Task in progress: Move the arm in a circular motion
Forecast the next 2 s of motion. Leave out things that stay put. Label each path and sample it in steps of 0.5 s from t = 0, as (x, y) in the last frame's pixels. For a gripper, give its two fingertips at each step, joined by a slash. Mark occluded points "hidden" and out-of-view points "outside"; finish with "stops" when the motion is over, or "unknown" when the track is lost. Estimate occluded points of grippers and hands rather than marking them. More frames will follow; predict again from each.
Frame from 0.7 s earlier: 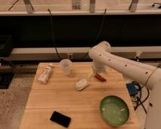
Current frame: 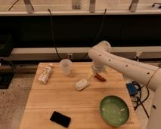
robot's right gripper: (106, 76)/(90, 80) (106, 76)/(90, 81) (104, 75)/(89, 81) (104, 75)/(89, 82) (102, 74)/(88, 83)

